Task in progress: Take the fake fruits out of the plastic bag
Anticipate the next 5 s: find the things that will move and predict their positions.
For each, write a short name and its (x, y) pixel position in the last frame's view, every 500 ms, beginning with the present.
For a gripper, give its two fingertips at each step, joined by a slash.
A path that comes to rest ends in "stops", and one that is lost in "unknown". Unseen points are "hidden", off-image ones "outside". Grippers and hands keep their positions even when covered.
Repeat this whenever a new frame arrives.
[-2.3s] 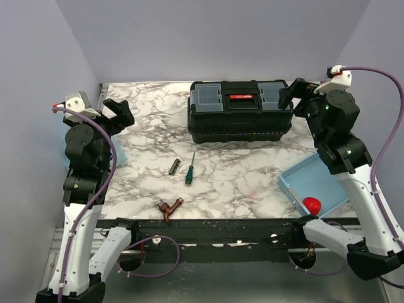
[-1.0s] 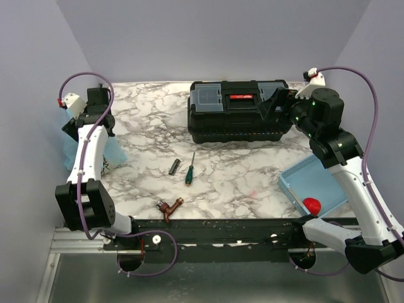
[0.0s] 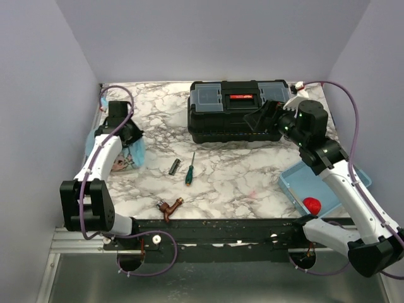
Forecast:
light blue printed plastic bag: (115, 146) (135, 145) (148, 144) (148, 144) (148, 144) (148, 145) (158, 151) (164, 155) stops
robot's left gripper: (139, 136)/(140, 135) (155, 153)/(167, 147) (132, 131)/(151, 121) (130, 133)/(152, 130) (134, 137)/(149, 135) (142, 134)/(142, 134) (132, 133)/(132, 133) (145, 134)/(159, 133) (158, 142)/(174, 144) (166, 142)/(166, 142) (167, 141)/(167, 141)
robot's right gripper: (245, 117)/(263, 119) (189, 146)/(207, 139) (169, 146)/(187, 141) (160, 144)/(173, 142) (158, 145)/(169, 143) (161, 142)/(162, 142) (180, 154)/(180, 154) (188, 161)/(188, 161) (183, 159)/(189, 158) (177, 147)/(186, 145) (174, 144)/(179, 144)

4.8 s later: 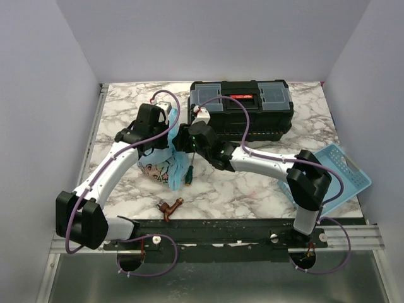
light blue printed plastic bag: (164, 156) (164, 158) (166, 160) (167, 160) (166, 160) (167, 160) stops
robot's left gripper: (167, 142)/(167, 142) (161, 139)/(161, 139) (148, 136)/(148, 136) (148, 134)/(148, 134) (149, 135)/(150, 135) (150, 135)/(150, 135) (143, 133)/(144, 133) (161, 135)/(171, 137) (165, 139)/(186, 147) (174, 145)/(177, 146) (172, 141)/(172, 141)
robot's right gripper: (173, 141)/(183, 140) (181, 153)/(181, 152) (194, 156)/(194, 156) (190, 154)/(196, 153) (172, 156)/(184, 150) (186, 159)/(190, 157) (199, 162)/(202, 161) (198, 163)/(201, 162) (193, 161)/(195, 161) (191, 162)/(194, 161) (187, 160)/(194, 158)

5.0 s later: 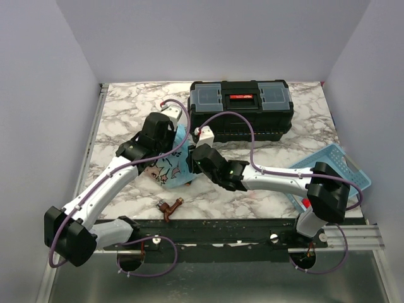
light blue printed plastic bag: (169, 159) (168, 159) (167, 161) (162, 162) (158, 161) (153, 160) (153, 160) (151, 160) (148, 161) (152, 164) (150, 165)
robot's left gripper: (170, 140)/(171, 140) (150, 135)/(150, 135) (135, 133)/(136, 133) (131, 133)/(151, 131) (128, 153)/(151, 148) (135, 179)/(154, 170) (127, 175)/(145, 163) (130, 162)/(131, 162) (119, 156)/(120, 155) (125, 157)/(125, 157) (124, 157)/(125, 157)
robot's right gripper: (187, 159)/(193, 158) (190, 159)/(190, 159) (194, 170)/(194, 170) (189, 167)/(189, 167) (188, 165)/(188, 165) (186, 167)/(186, 167) (187, 166)/(187, 166) (187, 166)/(187, 166) (175, 157)/(183, 153) (152, 143)/(173, 133) (158, 142)/(162, 140)

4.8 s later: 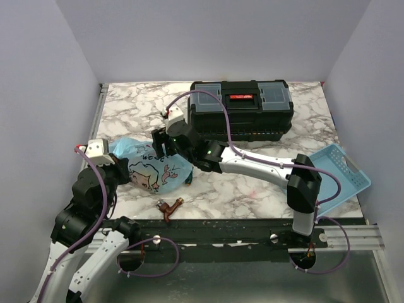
light blue printed plastic bag: (152, 165) (146, 165) (173, 149) (152, 130) (137, 141) (140, 145) (134, 151) (134, 151) (135, 152) (142, 154) (144, 156)
yellow fake fruit: hidden hidden hidden hidden hidden (141, 162) (139, 166) (140, 166) (143, 163) (150, 162) (151, 163)
robot's left gripper: (125, 158)/(126, 158) (113, 149)/(113, 149) (104, 143)/(104, 143) (109, 124)/(109, 124) (151, 172)/(151, 172) (151, 181)/(151, 181) (147, 188)/(147, 188) (149, 190)/(150, 190) (136, 187)/(150, 190) (120, 155)/(147, 154) (125, 149)/(149, 147)
robot's right gripper: (153, 145)/(168, 137) (159, 121)/(159, 121) (213, 66)/(213, 66) (158, 58)/(158, 58) (164, 95)/(179, 92) (170, 125)/(187, 127) (150, 151)/(158, 153) (142, 154)/(151, 156) (153, 158)/(153, 158) (162, 160)/(162, 160) (164, 160)/(164, 160)

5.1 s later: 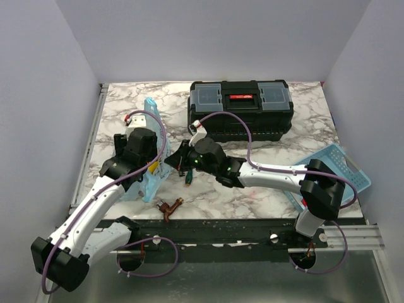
light blue printed plastic bag: (144, 156) (155, 159) (159, 163) (161, 167) (164, 167) (164, 168) (159, 170) (157, 170) (157, 170) (160, 170) (166, 164)
yellow fake fruit: (151, 163) (155, 160) (157, 159) hidden (162, 157) (158, 157) (157, 160) hidden hidden hidden (162, 157)
robot's left gripper: (125, 150)/(147, 149) (129, 146)/(129, 146) (126, 144)/(127, 144) (121, 144)/(122, 144) (130, 144)/(130, 144) (132, 146)/(147, 146) (132, 169)/(153, 167) (125, 178)/(148, 174) (133, 183)/(153, 181) (155, 183)/(169, 180) (154, 179)/(154, 179)
robot's right gripper: (165, 161)/(165, 161) (183, 163)/(183, 163) (202, 168)/(202, 168) (207, 170)/(208, 170) (200, 166)/(211, 165) (184, 166)/(201, 159) (178, 172)/(192, 161) (169, 175)/(179, 164) (173, 175)/(179, 168) (172, 166)/(172, 166) (179, 143)/(179, 143)

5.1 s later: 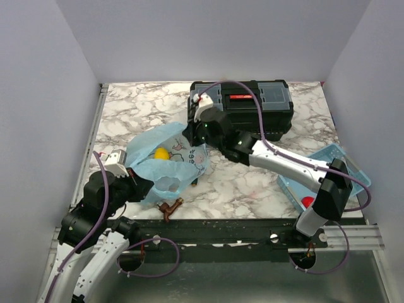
light blue printed plastic bag: (167, 163) (169, 162) (168, 165) (166, 165) (166, 165) (166, 172) (166, 178) (167, 180) stops
yellow fake fruit: (162, 157) (163, 160) (163, 160) (163, 160) (163, 161) (163, 163) (163, 165) (163, 166) (163, 168) (162, 170) (162, 173)
robot's left gripper: (153, 182)/(153, 182) (155, 196)/(155, 196) (156, 196)/(156, 196) (155, 195)/(155, 196) (156, 195)/(156, 195) (144, 180)/(158, 184) (135, 166)/(157, 164) (144, 162)/(145, 162) (147, 159)/(147, 159) (149, 158)/(149, 158) (152, 158)/(152, 158)
robot's right gripper: (184, 132)/(184, 132) (184, 117)/(196, 114) (194, 132)/(215, 124) (174, 162)/(179, 158) (162, 167)/(167, 164) (164, 194)/(168, 190) (163, 192)/(167, 190) (161, 200)/(165, 197) (160, 191)/(171, 185) (159, 164)/(173, 162) (154, 166)/(174, 165)

